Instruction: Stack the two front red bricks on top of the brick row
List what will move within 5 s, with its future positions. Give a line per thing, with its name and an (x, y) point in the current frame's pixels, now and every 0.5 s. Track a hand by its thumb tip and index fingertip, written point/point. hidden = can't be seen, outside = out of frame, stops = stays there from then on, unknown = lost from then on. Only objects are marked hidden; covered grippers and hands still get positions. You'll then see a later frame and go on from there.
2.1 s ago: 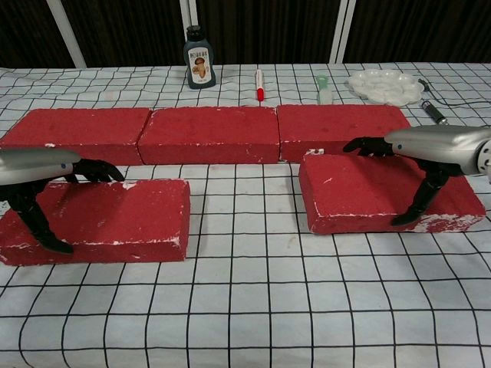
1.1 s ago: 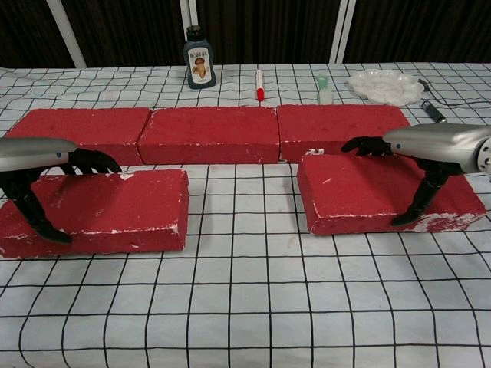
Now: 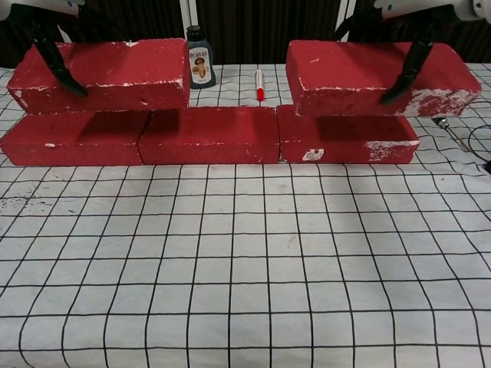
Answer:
red brick: (101, 76) (126, 91) (138, 103) (134, 104) (135, 107) (138, 109) stops
red brick with white chipped corner: (381, 78) (316, 81) (310, 106) (300, 109) stops
left hand: (85, 94)/(128, 43) (110, 105)/(146, 62) (124, 117)/(158, 74) (119, 118)/(154, 74) (120, 121)/(155, 77) (124, 122)/(159, 80) (127, 124)/(162, 81) stops
right hand: (381, 101)/(335, 40) (314, 98)/(282, 48) (306, 121)/(275, 75) (296, 125)/(265, 79) (293, 125)/(264, 80) (294, 126)/(265, 80) (294, 127)/(263, 81) (295, 128)/(264, 81) (295, 127)/(264, 80) (294, 125)/(262, 77) (290, 121)/(259, 71)

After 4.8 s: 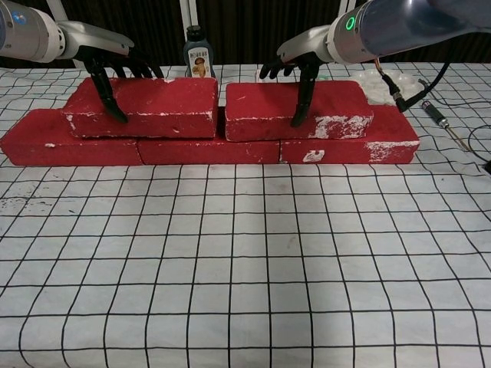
red brick: (141, 107) (142, 106) (145, 105) (146, 111) (147, 113) (147, 113) (147, 113) (147, 113) (147, 113) (148, 113) (151, 113)
left hand: (127, 121)/(163, 78) (127, 120)/(163, 77) (130, 120)/(166, 75) (131, 120)/(167, 76) (131, 120)/(167, 74) (87, 110)/(125, 59) (29, 119)/(75, 73) (11, 138)/(64, 94) (20, 151)/(74, 102) (24, 155)/(79, 104) (26, 158)/(82, 106)
right hand: (292, 125)/(261, 77) (288, 114)/(258, 62) (292, 97)/(266, 40) (296, 95)/(271, 36) (299, 95)/(276, 37) (304, 97)/(283, 40) (309, 99)/(290, 43) (315, 100)/(296, 44) (320, 99)/(301, 43) (322, 98)/(304, 42) (325, 99)/(308, 42)

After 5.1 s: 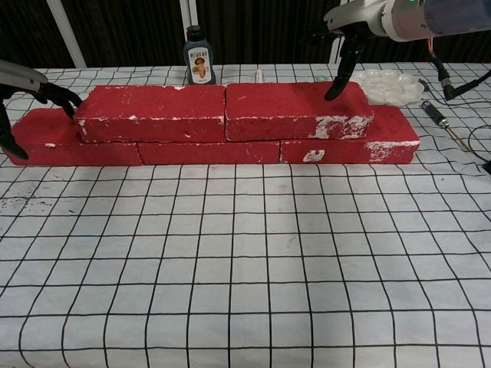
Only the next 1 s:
left hand: (27, 158)/(83, 107) (14, 153)/(74, 103) outside
right hand: (326, 99)/(308, 42) (328, 98)/(310, 42) (364, 90)/(336, 23)

